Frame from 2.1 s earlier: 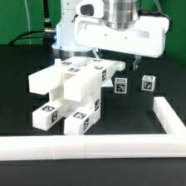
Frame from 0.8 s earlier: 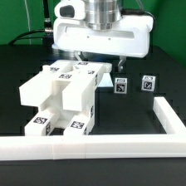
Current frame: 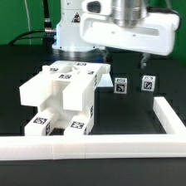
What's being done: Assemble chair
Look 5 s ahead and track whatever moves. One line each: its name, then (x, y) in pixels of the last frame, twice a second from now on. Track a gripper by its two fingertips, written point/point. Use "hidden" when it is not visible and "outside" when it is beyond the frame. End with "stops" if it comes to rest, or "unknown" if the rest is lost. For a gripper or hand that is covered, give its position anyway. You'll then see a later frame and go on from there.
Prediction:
white tagged cube nut: (148, 83) (148, 83) (148, 83) (148, 83) (147, 83) (144, 79) (134, 64) (126, 53) (117, 49) (100, 47) (85, 49)
gripper: (111, 63)/(138, 67) (119, 63)/(146, 68) (137, 68)/(163, 73) (138, 74)/(163, 80) (135, 80)/(159, 87) (141, 82)/(152, 85) (135, 74)/(146, 77) (117, 50)/(129, 51) (114, 51)/(126, 51) (97, 46)/(111, 46) (82, 50)/(97, 50)

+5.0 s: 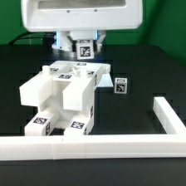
white tagged cube nut: (85, 49) (72, 52) (72, 53) (74, 54) (80, 57) (82, 59) (85, 62) (84, 62) (84, 62) stops
gripper: (82, 50)/(97, 50) (64, 54)/(80, 53) (62, 54)/(79, 54) (63, 55)/(81, 55) (71, 59)/(88, 59) (72, 61)/(89, 61) (76, 63)/(93, 63) (75, 64)/(92, 64) (74, 64)/(92, 64) (75, 63)/(92, 63) (73, 64)/(91, 64)

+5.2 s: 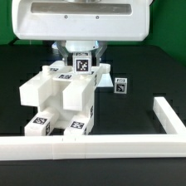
white chair assembly: (64, 97) (64, 97) (64, 97) (64, 97) (64, 97) (63, 97) (63, 97) (64, 97) (65, 97) (68, 96) (70, 96)
white tagged cube nut: (82, 63) (83, 62) (83, 62) (84, 62) (84, 65) (83, 67) (83, 67) (83, 67) (84, 67) (87, 67) (89, 66)
gripper: (73, 64)/(91, 65) (73, 65)/(91, 65) (76, 62)/(93, 62) (75, 63)/(92, 63) (75, 68)/(92, 68) (75, 68)/(91, 69) (75, 68)/(91, 69) (75, 68)/(91, 69) (76, 67)/(91, 71) (79, 66)/(90, 71) (85, 65)/(91, 72)

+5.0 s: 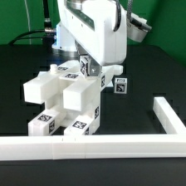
gripper: (85, 65)/(91, 72) (85, 64)/(94, 75) (79, 62)/(102, 75) (76, 64)/(111, 71) (72, 67)/(110, 69) (70, 67)/(106, 65) (80, 68)/(97, 66) (80, 67)/(97, 67) (77, 66)/(92, 69) (79, 66)/(92, 70) (82, 66)/(90, 71)

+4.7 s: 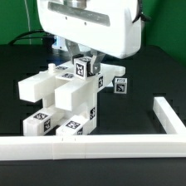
white chair assembly: (68, 96) (71, 96) (74, 96) stops
white tagged cube nut: (85, 68) (87, 69) (89, 69) (91, 70) (91, 70) (91, 70) (91, 70) (89, 70) stops
gripper: (80, 65)/(91, 70) (85, 66)/(90, 71) (91, 66)/(90, 72) (91, 64)/(92, 76) (82, 64)/(100, 75) (77, 66)/(108, 74) (72, 69)/(109, 73) (76, 70)/(101, 71) (81, 70)/(97, 72) (82, 69)/(93, 73) (86, 70)/(91, 74)

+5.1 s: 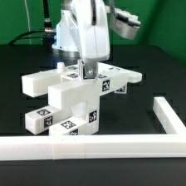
gripper: (87, 69)/(91, 75) (90, 69)/(88, 75) (93, 70)/(86, 76) (98, 68)/(84, 79) (93, 68)/(89, 81) (83, 68)/(97, 79) (73, 69)/(101, 76) (76, 71)/(97, 74) (80, 71)/(93, 74) (84, 71)/(89, 76) (88, 72)/(87, 77)

